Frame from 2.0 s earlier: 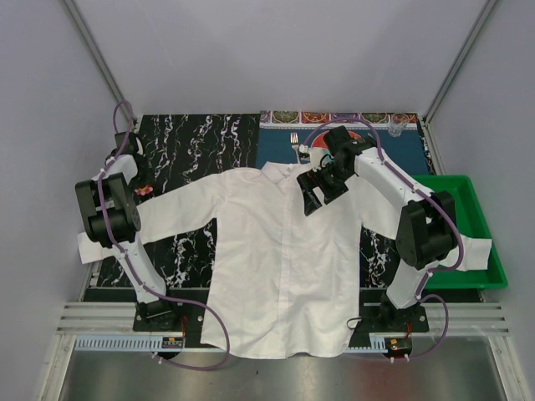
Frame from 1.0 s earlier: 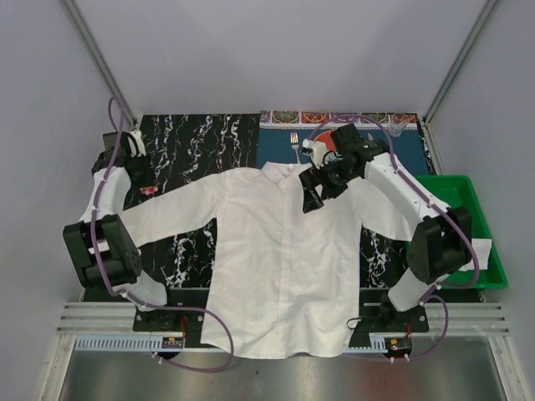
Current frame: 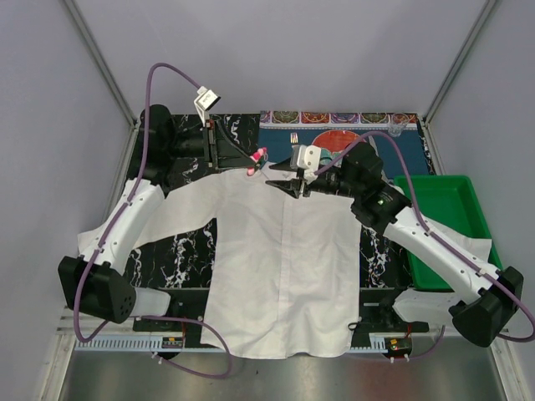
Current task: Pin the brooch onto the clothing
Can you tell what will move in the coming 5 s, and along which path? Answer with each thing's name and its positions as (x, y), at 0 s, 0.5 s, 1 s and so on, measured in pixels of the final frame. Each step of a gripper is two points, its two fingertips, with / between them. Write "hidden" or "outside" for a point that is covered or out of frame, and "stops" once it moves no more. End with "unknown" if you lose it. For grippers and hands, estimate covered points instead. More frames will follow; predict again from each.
pink flower brooch: (257, 161) (259, 163) (261, 165) (262, 165) (264, 166) (266, 167) (267, 167) (271, 168) stops
robot's left gripper: (256, 160)/(255, 162) (259, 163)/(257, 165) (261, 163)/(259, 165) (263, 164)/(261, 166) (265, 166)/(263, 167) (266, 167)/(264, 167) (267, 168)/(266, 169) (268, 173)/(267, 173) (255, 169)/(254, 170) (245, 158)/(246, 169) (256, 159)/(256, 169)
robot's right gripper: (266, 180)/(269, 167) (265, 174)/(268, 166) (269, 171)/(271, 163) (266, 171)/(268, 164) (267, 169)/(268, 165) (268, 171)/(269, 165) (268, 170)/(269, 167) (268, 165)/(268, 165) stops

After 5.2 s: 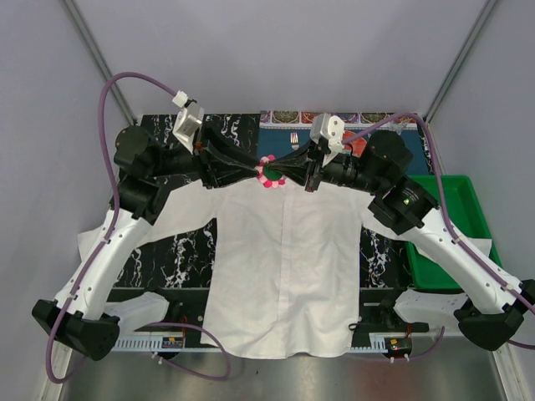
pink flower brooch: (272, 171) (275, 214) (278, 253) (277, 264) (277, 269) (277, 269) (273, 269) (274, 271) (270, 268) (267, 253) (261, 192)
robot's left gripper: (260, 161)/(259, 170) (263, 158)/(263, 167) (261, 158)/(262, 168) (219, 180)/(226, 188) (213, 190)/(221, 197) (213, 199)/(220, 207) (214, 205)/(221, 212) (215, 207)/(222, 214) (215, 209)/(222, 215) (215, 209)/(222, 215) (218, 200)/(225, 212)
robot's right gripper: (268, 163)/(268, 163) (268, 162)/(268, 162) (269, 160)/(269, 160) (296, 236)/(301, 212) (284, 279)/(280, 256) (283, 280)/(279, 262) (277, 269)/(276, 262) (278, 276)/(275, 257) (277, 278)/(274, 265) (269, 261)/(269, 261) (263, 178)/(263, 178)

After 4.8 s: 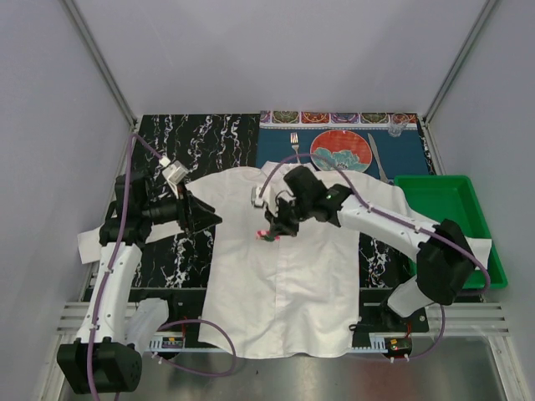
pink flower brooch: (268, 236) (256, 164) (253, 170) (255, 173) (258, 174) (258, 174) (256, 176) (255, 174) (255, 173) (257, 175) (261, 178)
robot's left gripper: (215, 210)/(222, 218) (228, 176)/(233, 191) (244, 166)/(245, 180) (249, 173)/(249, 174) (251, 174)/(251, 174) (253, 175)/(253, 177) (252, 168)/(252, 179) (252, 171)/(251, 182) (252, 172)/(252, 183) (257, 177)/(257, 180) (258, 181)/(258, 182)
robot's right gripper: (270, 234)/(270, 234) (265, 161)/(265, 161) (262, 167)/(262, 167) (262, 172)/(262, 169) (260, 186)/(259, 172) (259, 180)/(259, 179) (258, 179)/(258, 179) (257, 178)/(257, 178) (258, 176)/(258, 176) (259, 180)/(258, 178) (268, 182)/(266, 173)

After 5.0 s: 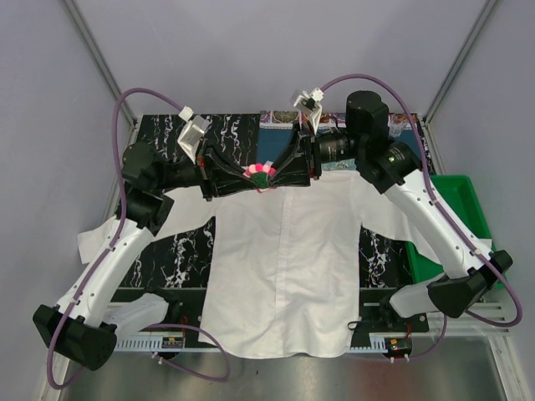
robot's left gripper: (258, 181)/(258, 182) (262, 184)/(262, 184) (264, 185)/(264, 185) (265, 186)/(265, 187) (265, 182)/(264, 191) (263, 174)/(263, 181) (263, 173)/(263, 179) (264, 172)/(263, 178) (265, 172)/(264, 178) (265, 173)/(265, 175) (265, 172)/(265, 180)

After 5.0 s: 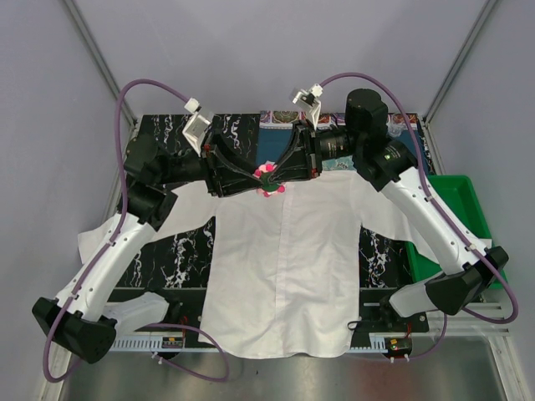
pink flower brooch: (269, 180) (270, 179) (270, 179) (269, 184) (268, 189) (269, 195) (270, 196) (271, 196) (270, 194) stops
robot's left gripper: (265, 172)/(265, 181) (260, 175)/(259, 187) (263, 172)/(262, 180) (245, 182)/(245, 190) (253, 184)/(253, 203) (259, 184)/(259, 200) (262, 188)/(262, 198) (261, 189)/(261, 197) (260, 191)/(261, 202) (264, 198)/(263, 207) (263, 197)/(263, 211)
robot's right gripper: (267, 178)/(267, 176) (269, 176)/(268, 174) (269, 177)/(268, 175) (271, 190)/(270, 188) (268, 187)/(267, 185) (268, 193)/(267, 190) (268, 194)/(268, 191) (269, 194)/(268, 191) (269, 192)/(268, 190) stops

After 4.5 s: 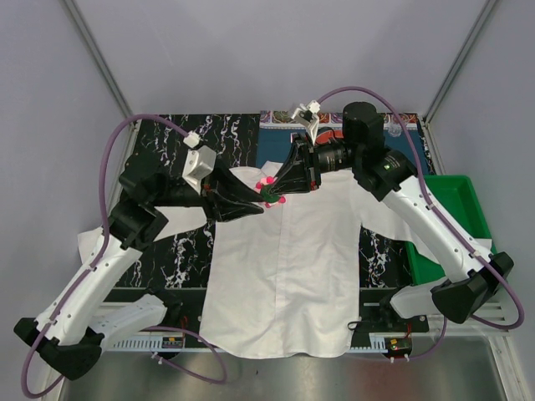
pink flower brooch: (270, 192) (269, 191) (268, 190) (269, 191) (270, 191) (270, 193) (269, 196) (265, 201) (260, 204) (259, 214) (262, 230)
robot's left gripper: (265, 199)/(264, 208) (262, 195)/(262, 210) (261, 188)/(262, 204) (273, 196)/(273, 212) (276, 197)/(276, 214) (277, 200)/(277, 219) (252, 200)/(254, 217) (254, 186)/(262, 213) (259, 193)/(264, 213) (260, 199)/(264, 213) (260, 201)/(262, 209)
robot's right gripper: (268, 190)/(268, 187) (267, 188)/(267, 186) (267, 188)/(267, 186) (268, 188)/(267, 186) (268, 189)/(267, 187) (268, 189)/(267, 188) (268, 193)/(268, 190) (264, 200)/(262, 197) (257, 207)/(256, 203) (257, 205)/(255, 202) (258, 208)/(254, 196)

